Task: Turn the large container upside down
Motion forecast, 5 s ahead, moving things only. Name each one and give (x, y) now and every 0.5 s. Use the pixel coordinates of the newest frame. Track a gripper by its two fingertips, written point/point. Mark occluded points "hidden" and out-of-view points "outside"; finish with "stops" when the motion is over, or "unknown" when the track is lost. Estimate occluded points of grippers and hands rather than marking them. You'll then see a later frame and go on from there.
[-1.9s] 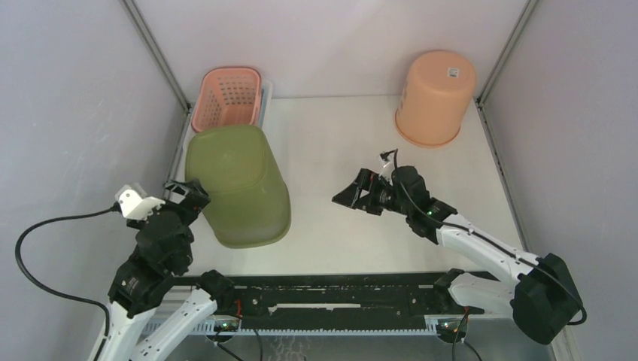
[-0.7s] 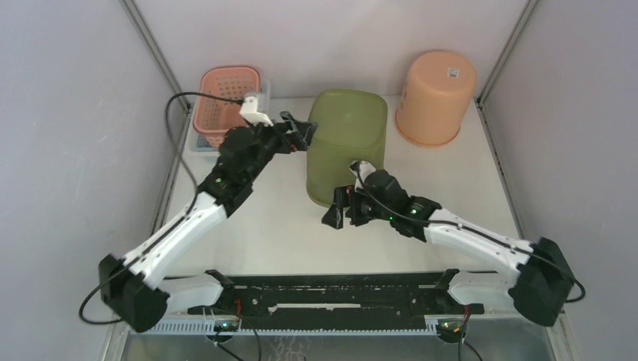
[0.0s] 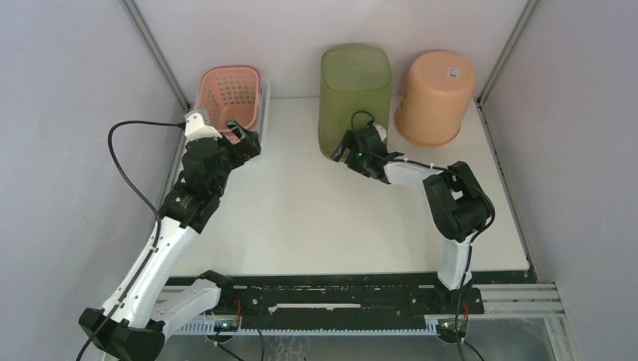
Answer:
pink perforated basket: (227, 106) (227, 106) (227, 106) (220, 107) (202, 93) (224, 101) (311, 165) (345, 191) (354, 195) (356, 194) (360, 179)
robot's left gripper: (229, 147)/(255, 133) (234, 120)/(261, 111) (237, 113)/(261, 109) (254, 118)/(256, 118) (238, 101)/(241, 101) (253, 112)/(256, 110) (325, 195)/(327, 194) (339, 193)/(347, 191) (339, 186)/(348, 182) (350, 182)/(357, 179) (365, 173)/(366, 172)
robot's right gripper: (334, 156)/(354, 167) (326, 165)/(346, 168) (331, 186)/(350, 187) (331, 190)/(349, 191) (330, 192)/(348, 193) (355, 178)/(373, 176) (378, 192)/(397, 190) (379, 199)/(399, 196) (378, 202)/(398, 200) (379, 204)/(399, 203) (382, 204)/(402, 203)

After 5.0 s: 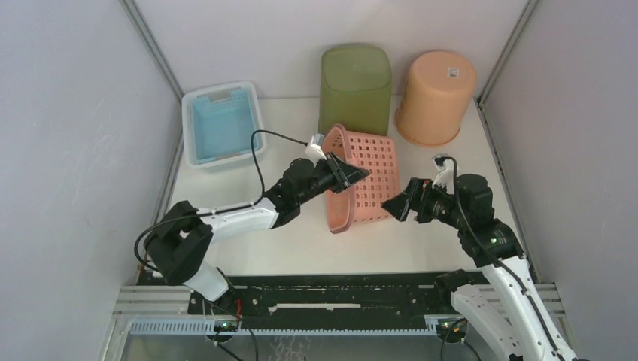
pink perforated basket: (360, 179) (412, 171) (453, 170) (467, 184) (451, 194) (428, 198) (429, 206) (429, 206) (451, 206) (486, 208) (492, 208)
robot's left gripper: (367, 173)/(368, 172) (405, 161)/(405, 160) (448, 149)/(447, 148) (448, 170)/(447, 169) (431, 196)/(426, 184) (399, 204)/(402, 186) (370, 212)/(389, 200) (312, 173)/(334, 163) (261, 165)/(284, 151) (242, 162)/(265, 148) (228, 134)/(245, 124)
robot's right gripper: (384, 203)/(404, 202) (413, 188)/(440, 184) (428, 195)/(457, 191) (426, 196)/(456, 192) (421, 200)/(449, 197) (408, 203)/(434, 200) (395, 204)/(420, 204) (359, 205)/(380, 203) (379, 206)/(403, 209) (415, 192)/(437, 202) (384, 186)/(407, 190)

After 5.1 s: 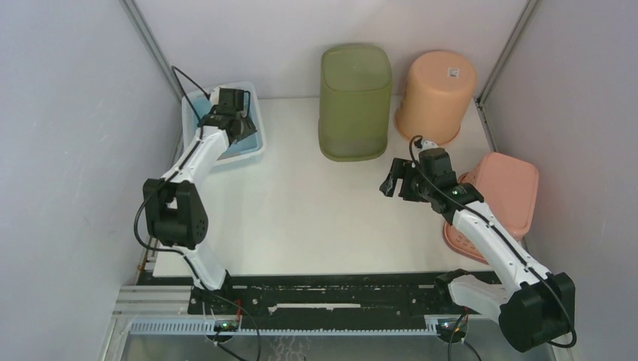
blue perforated basket: (224, 125) (224, 127) (232, 143) (250, 157) (250, 161) (250, 161) (246, 161) (238, 155) (232, 135) (296, 154) (303, 178)
white perforated basket: (224, 126) (224, 128) (232, 144) (249, 158) (249, 160) (249, 160) (246, 160) (240, 160) (239, 160) (239, 161) (221, 157)
robot's left gripper: (230, 140)/(247, 131) (230, 158)/(250, 149) (249, 178)/(271, 171) (254, 188)/(279, 181) (258, 169)/(281, 162) (260, 167)/(282, 160) (270, 165)/(277, 163) (265, 157)/(266, 156) (250, 130)/(250, 129) (303, 150)/(303, 150) (327, 196)/(327, 196)
robot's right gripper: (381, 188)/(404, 192) (373, 193)/(395, 195) (373, 195)/(395, 196) (373, 199)/(396, 199) (373, 199)/(396, 200) (372, 200)/(394, 200) (370, 200)/(392, 200) (369, 200)/(391, 201) (368, 199)/(389, 199) (385, 189)/(407, 191) (394, 194)/(416, 196)

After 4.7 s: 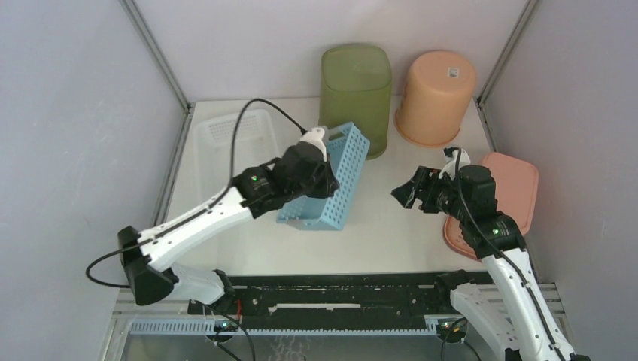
blue perforated basket: (324, 179) (285, 178) (284, 192) (294, 202) (294, 203) (342, 172) (395, 172) (421, 170) (429, 181) (422, 201) (411, 212)
white perforated basket: (238, 162) (206, 153) (193, 150) stops
robot's left gripper: (336, 183)/(336, 183) (304, 181)/(304, 181) (317, 201)/(317, 201) (314, 223)/(333, 226) (325, 224)/(325, 224) (365, 192)/(365, 192) (407, 177)/(407, 177) (416, 166)/(416, 166) (429, 180)/(428, 179) (408, 209)/(405, 198) (362, 230)/(371, 215)
robot's right gripper: (393, 192)/(415, 194) (392, 198)/(414, 200) (390, 200)/(411, 201) (388, 201)/(409, 202) (390, 201)/(410, 202) (411, 183)/(435, 184) (426, 192)/(453, 192) (425, 191)/(453, 192) (424, 192)/(451, 193) (418, 197)/(444, 197) (406, 199)/(430, 199)

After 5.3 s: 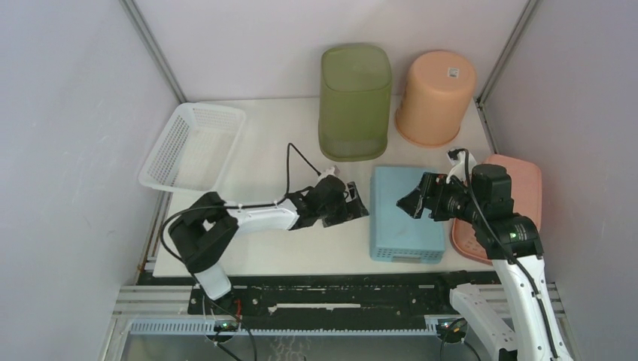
white perforated basket: (193, 150) (193, 150) (193, 150) (192, 150) (201, 152) (220, 161) (260, 177) (298, 190) (309, 197) stops
robot's left gripper: (344, 219)/(367, 212) (251, 174)/(279, 166) (206, 172)/(232, 161) (209, 171)/(233, 162) (230, 174)/(242, 171) (260, 180)/(269, 178) (305, 206)/(314, 205) (338, 233)/(347, 235) (351, 237)/(381, 244) (248, 181)/(274, 173) (230, 196)/(254, 188)
robot's right gripper: (398, 202)/(421, 202) (390, 202)/(412, 200) (382, 206)/(402, 203) (381, 208)/(400, 206) (381, 210)/(400, 207) (381, 211)/(400, 208) (381, 211)/(400, 209) (382, 210)/(402, 208) (387, 203)/(409, 202) (343, 200)/(366, 197) (271, 206)/(297, 199)

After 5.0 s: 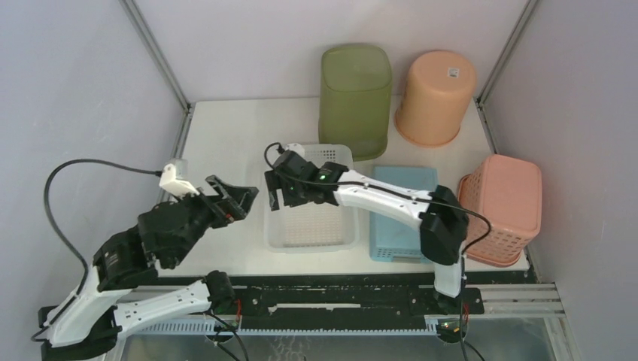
white perforated basket: (310, 197) (309, 197) (317, 196) (314, 191) (281, 180) (258, 181) (251, 189) (247, 193) (247, 201) stops
robot's left gripper: (231, 195)/(257, 188) (223, 201)/(245, 195) (223, 203)/(244, 198) (224, 203)/(245, 199) (222, 200)/(244, 195) (223, 199)/(246, 194) (222, 198)/(245, 193) (224, 197)/(248, 193) (233, 200)/(259, 196) (256, 228)/(284, 226) (263, 239)/(288, 232)
robot's right gripper: (272, 205)/(298, 198) (247, 208)/(273, 202) (274, 210)/(285, 207) (273, 201)/(277, 201) (268, 177)/(269, 178) (254, 169)/(254, 171) (257, 172)/(257, 174) (269, 182)/(272, 191) (297, 197)/(316, 206) (340, 210)/(366, 210) (388, 208)/(408, 213)

